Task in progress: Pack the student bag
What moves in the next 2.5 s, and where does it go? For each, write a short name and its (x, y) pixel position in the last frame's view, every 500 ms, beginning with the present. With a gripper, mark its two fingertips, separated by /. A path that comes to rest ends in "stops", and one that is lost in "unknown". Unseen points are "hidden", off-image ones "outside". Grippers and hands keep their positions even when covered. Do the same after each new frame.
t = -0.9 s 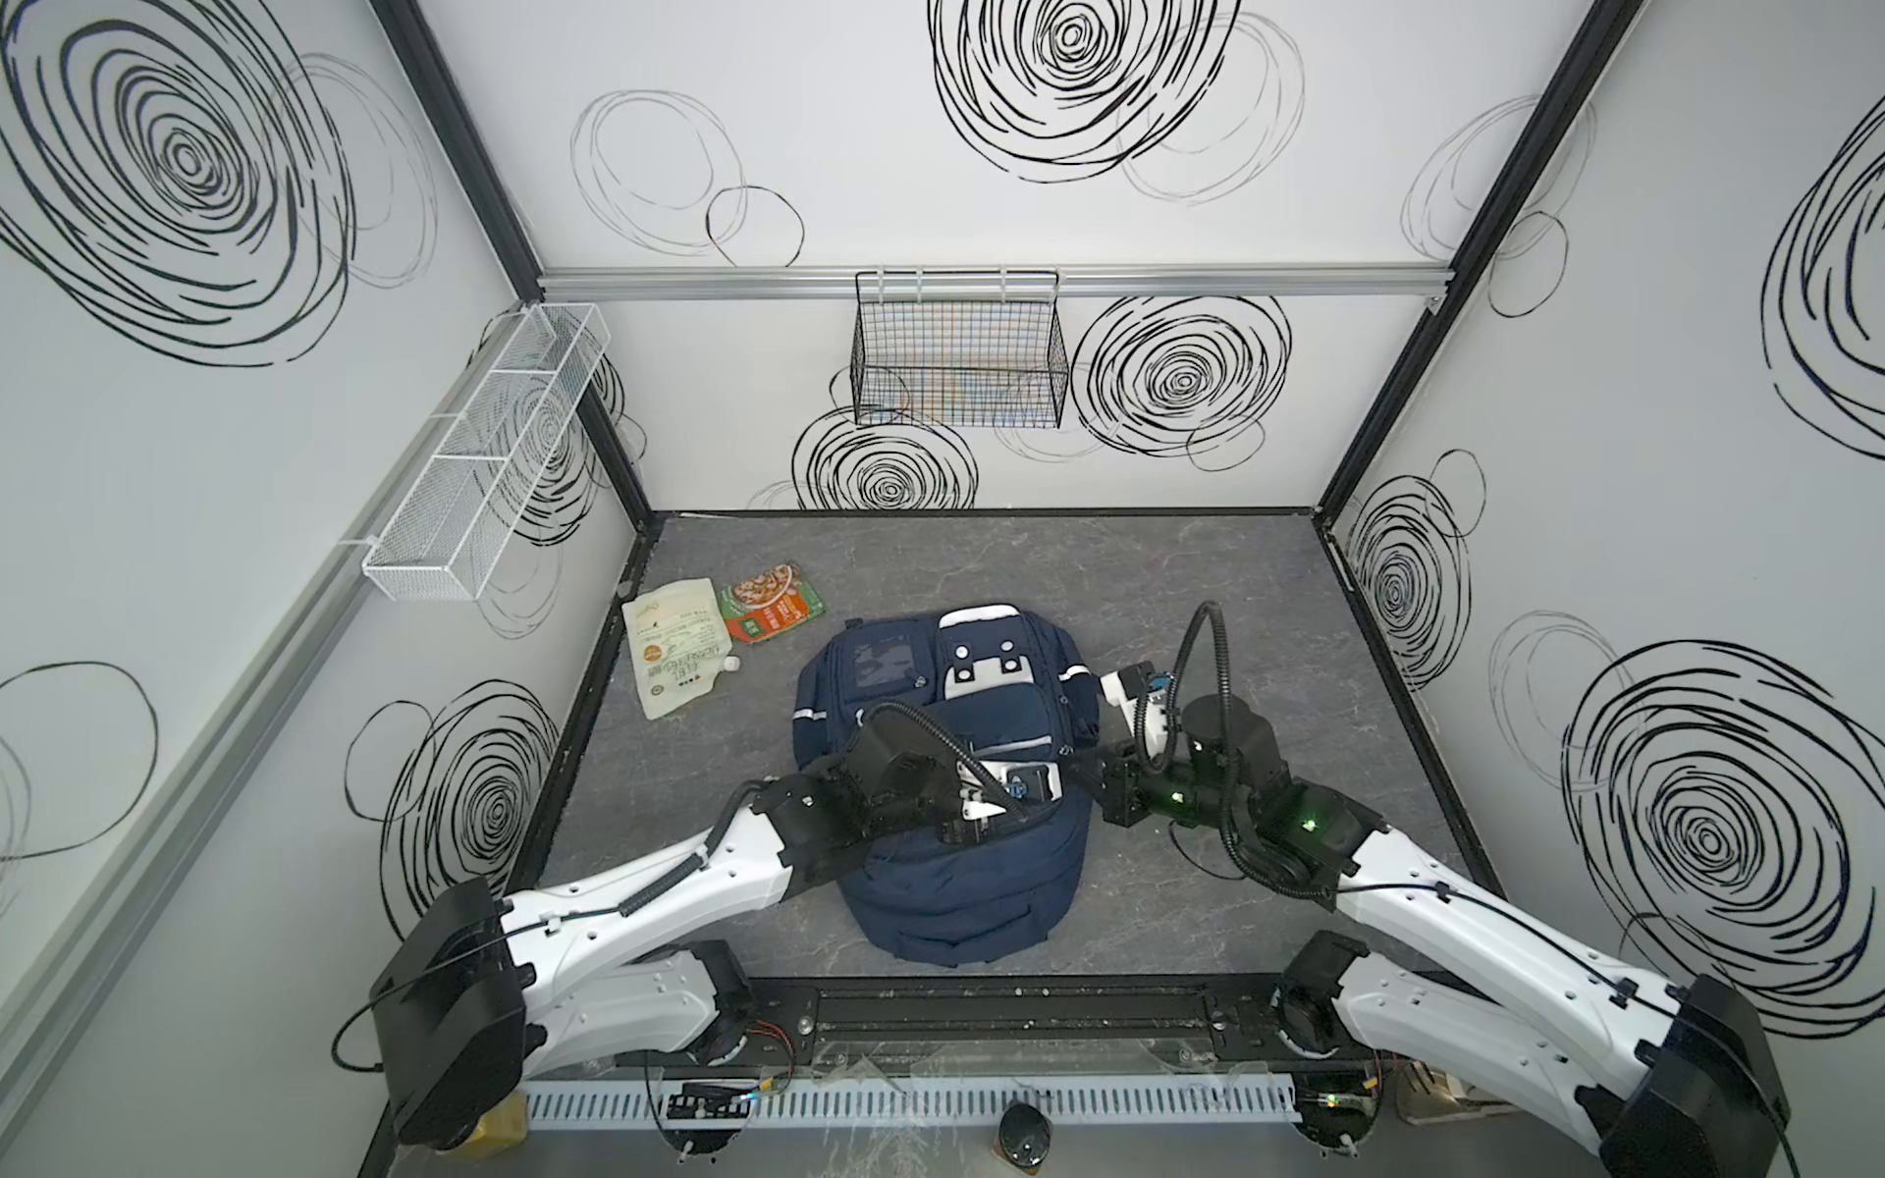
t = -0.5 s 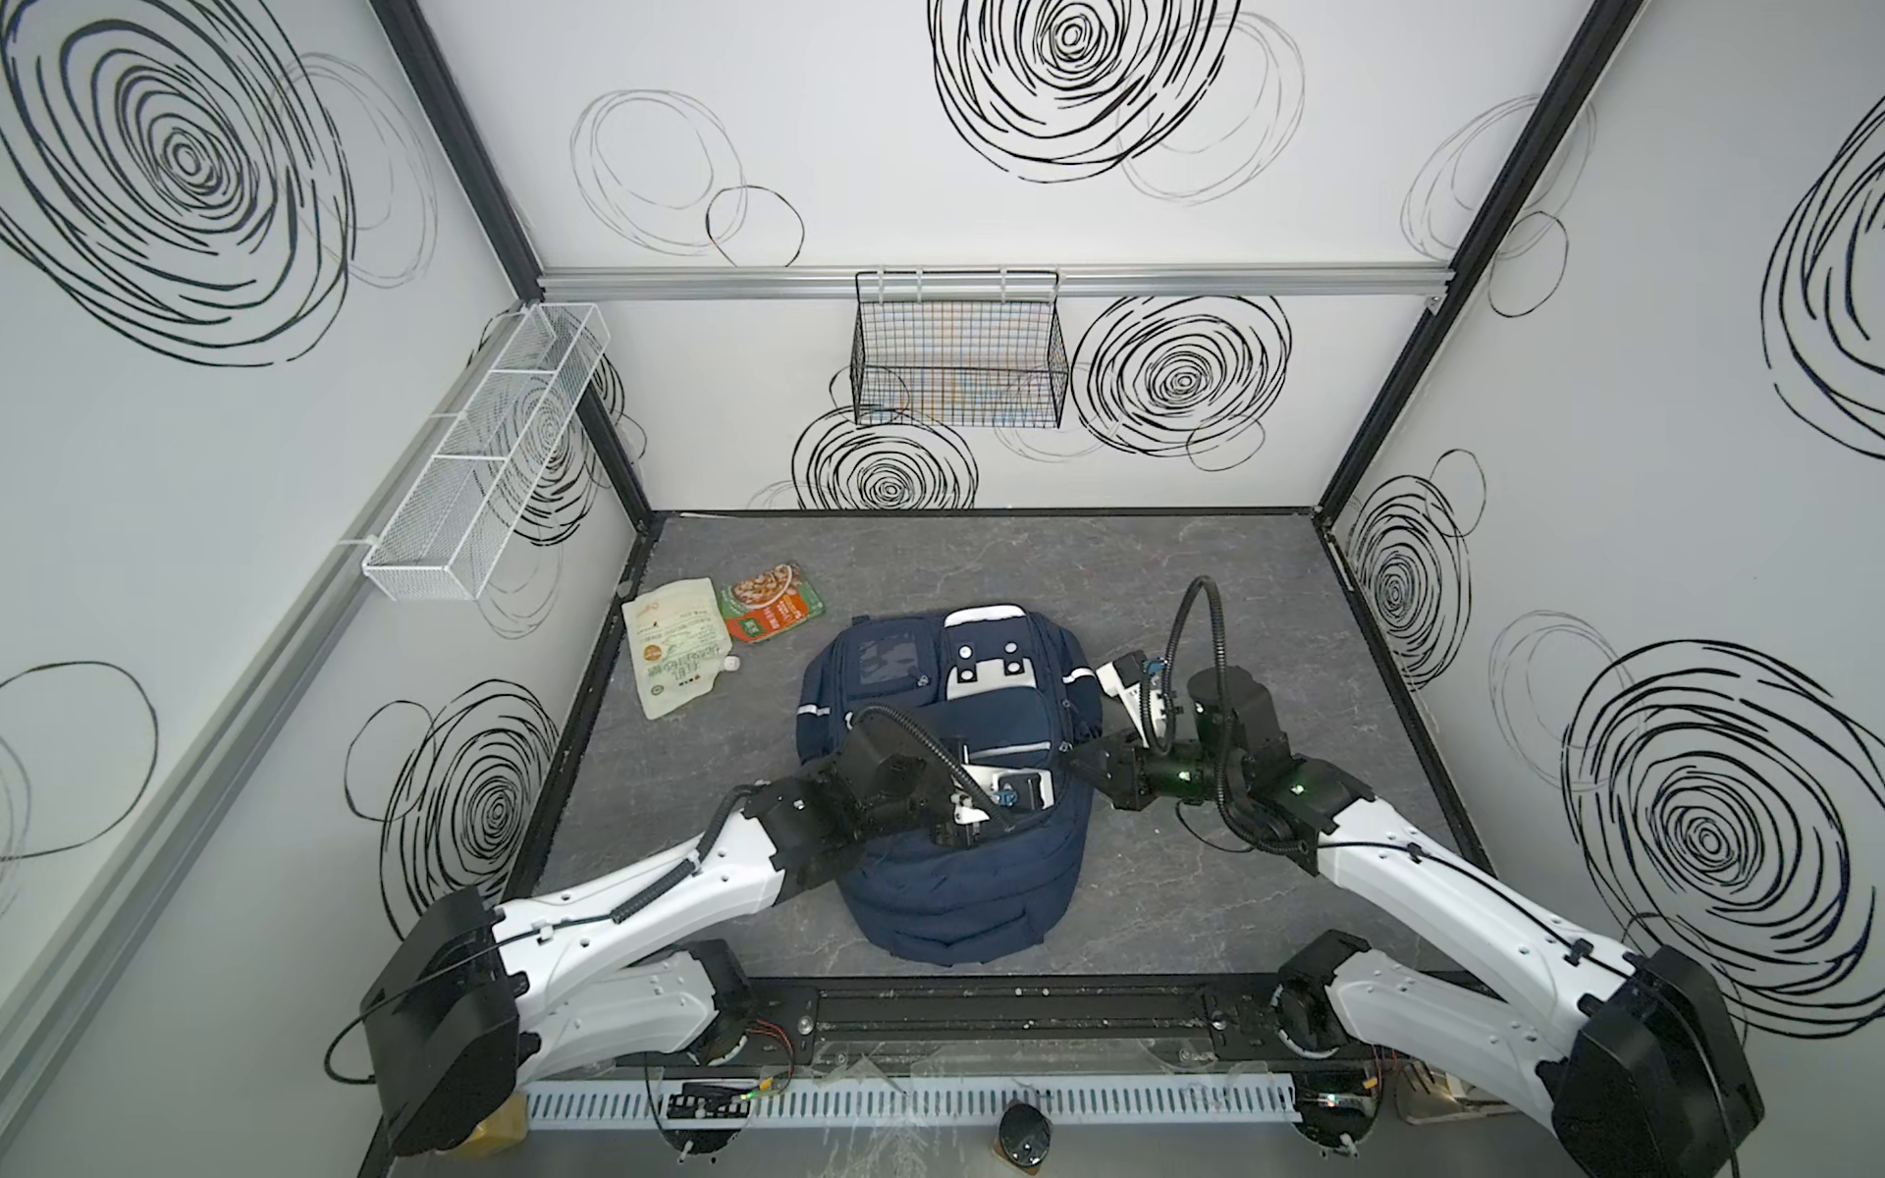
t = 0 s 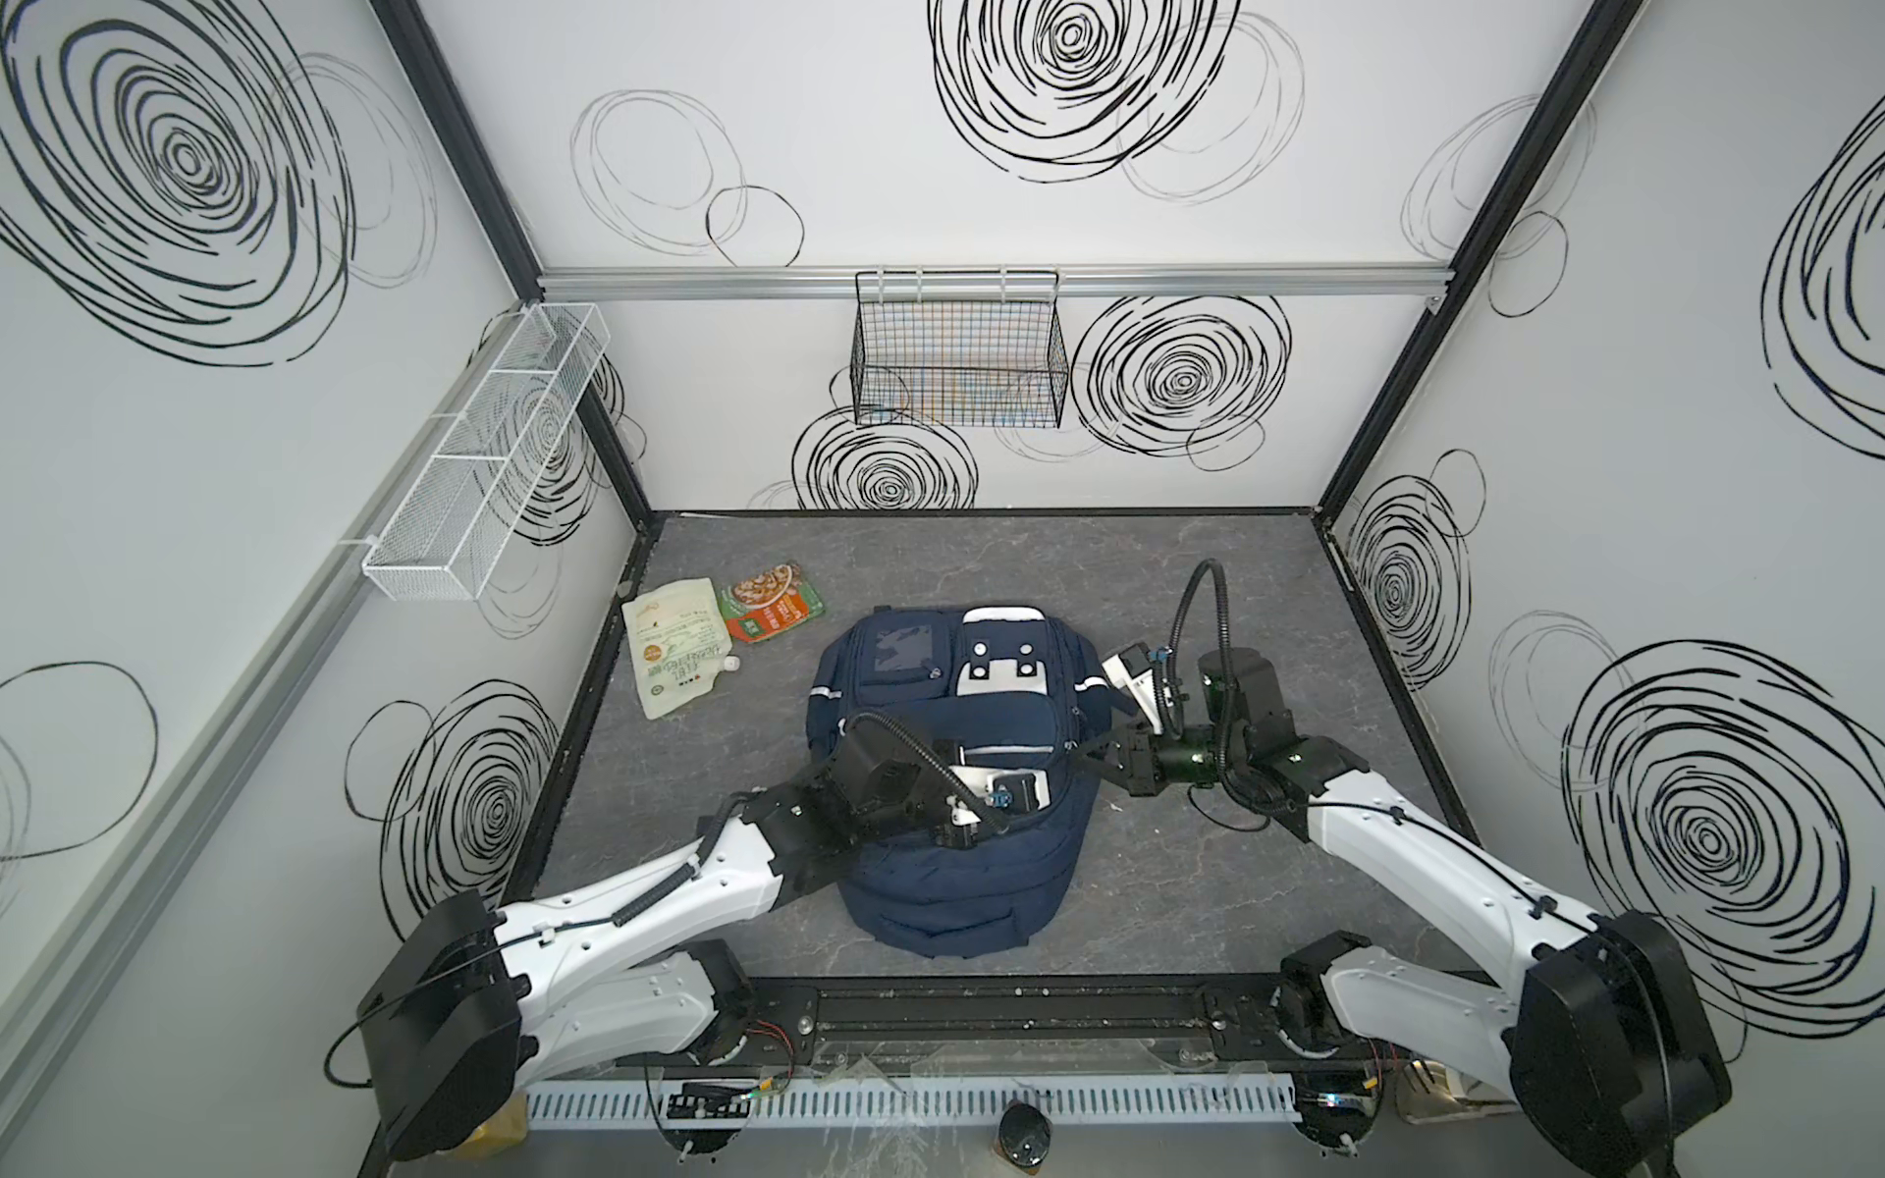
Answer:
navy blue backpack: (957, 772) (995, 742) stops
left gripper: (1034, 822)/(1034, 807) (939, 716)/(878, 686) (807, 710)/(701, 710) (790, 687)/(714, 687) (785, 670)/(717, 670) (786, 660)/(716, 660)
right gripper: (1072, 757)/(1075, 748) (1172, 698)/(1172, 657) (1249, 727)/(1296, 680) (1238, 719)/(1269, 670) (1230, 712)/(1254, 662) (1225, 707)/(1249, 657)

